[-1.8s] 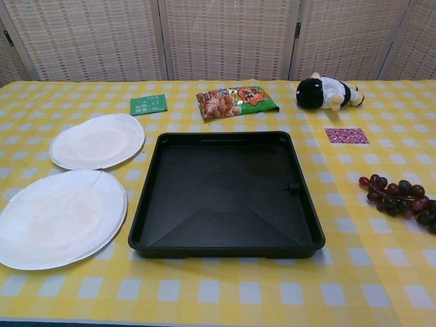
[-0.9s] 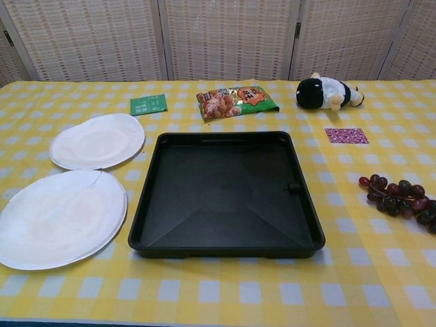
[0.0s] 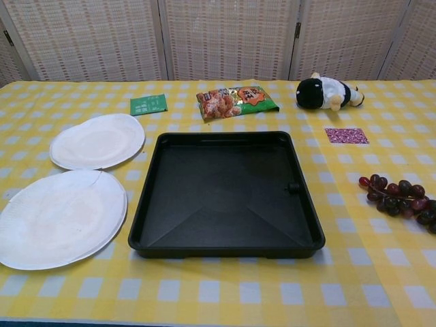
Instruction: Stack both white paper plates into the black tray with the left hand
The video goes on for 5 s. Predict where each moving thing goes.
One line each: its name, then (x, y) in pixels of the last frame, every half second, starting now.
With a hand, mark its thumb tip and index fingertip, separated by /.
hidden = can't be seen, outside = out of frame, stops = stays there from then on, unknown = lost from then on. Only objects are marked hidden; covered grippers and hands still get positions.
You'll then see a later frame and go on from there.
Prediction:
large white paper plate: (61, 219) (61, 219) (61, 219) (61, 219) (62, 215) (60, 200) (42, 167) (100, 156) (178, 160) (221, 170) (233, 178)
left robot hand: outside outside (5, 285)/(17, 255) (16, 274)/(28, 246) (20, 260)/(28, 239) (15, 235)/(14, 226) outside (76, 185)/(76, 176) (136, 186)/(135, 177) (177, 198)/(185, 185) (196, 201)/(204, 190)

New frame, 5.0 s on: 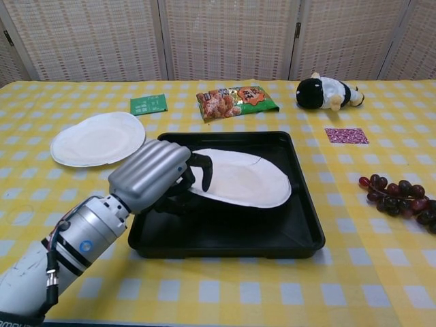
large white paper plate: (234, 178) (233, 186) (234, 191) stops
smaller white paper plate: (98, 139) (98, 139) (98, 139) (98, 139) (98, 139) (98, 139) (98, 139) (98, 139) (99, 139) (104, 123) (114, 108)
left robot hand: (198, 201)/(205, 190) (198, 215)/(232, 140) (188, 213)/(221, 130) (125, 177)/(138, 147) (95, 171)/(103, 152) (89, 174)/(97, 154) (92, 173)/(99, 154) (93, 171)/(97, 155) (89, 162)/(90, 157) (81, 133)/(83, 127) (79, 106)/(80, 100)

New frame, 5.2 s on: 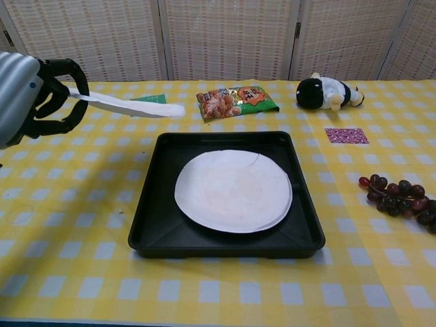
smaller white paper plate: (123, 105) (181, 128) (230, 153) (242, 158) (249, 154) (250, 150) (246, 174) (243, 184) stops
left robot hand: (84, 102)/(85, 95) (140, 122)/(142, 114) (191, 145)/(194, 138) (210, 150)/(212, 143) (219, 144)/(221, 138) (219, 142)/(221, 134) (225, 178)/(245, 117) (199, 199)/(230, 127) (135, 177)/(163, 100) (58, 155)/(76, 71) outside

